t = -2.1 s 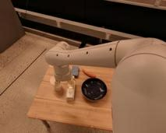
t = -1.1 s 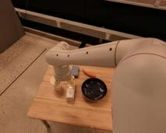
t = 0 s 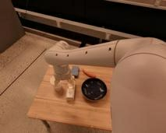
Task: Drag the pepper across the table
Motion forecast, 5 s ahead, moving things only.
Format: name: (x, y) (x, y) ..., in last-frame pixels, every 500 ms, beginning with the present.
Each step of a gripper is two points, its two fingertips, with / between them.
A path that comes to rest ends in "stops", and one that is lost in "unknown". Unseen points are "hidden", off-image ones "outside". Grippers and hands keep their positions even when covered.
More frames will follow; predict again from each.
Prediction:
robot's right gripper: (57, 86)/(73, 84) (57, 69)/(72, 67) (58, 67)/(73, 66) (58, 62)/(73, 63) (70, 56)/(85, 60) (87, 63)/(103, 66) (96, 72)/(111, 73) (96, 73)/(110, 72) (84, 67)/(98, 67) (81, 66)/(96, 67) (80, 62)/(94, 65)

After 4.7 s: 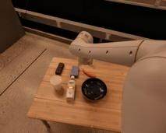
robot's right gripper: (80, 65)/(94, 67) (82, 62)/(96, 65) (87, 66)/(101, 67) (82, 67)/(94, 67) (82, 69)/(94, 66) (86, 75)/(95, 67) (87, 74)/(95, 66) (86, 71)/(92, 61) (88, 73)/(94, 64) (87, 73)/(93, 65) (87, 76)/(92, 68)

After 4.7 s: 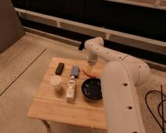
red chili pepper: (89, 74) (89, 74) (89, 74) (89, 72) (86, 64) (83, 56) (64, 54) (48, 60) (33, 69) (27, 72) (27, 73)
robot's right gripper: (87, 74)/(93, 66) (87, 76)/(92, 68) (87, 78)/(91, 73) (89, 75)/(89, 75) (89, 66)/(90, 66) (82, 57)/(82, 56) (65, 56)/(65, 55) (50, 61)/(50, 60) (32, 70)/(32, 69) (32, 75)/(30, 69) (32, 78)/(28, 65)

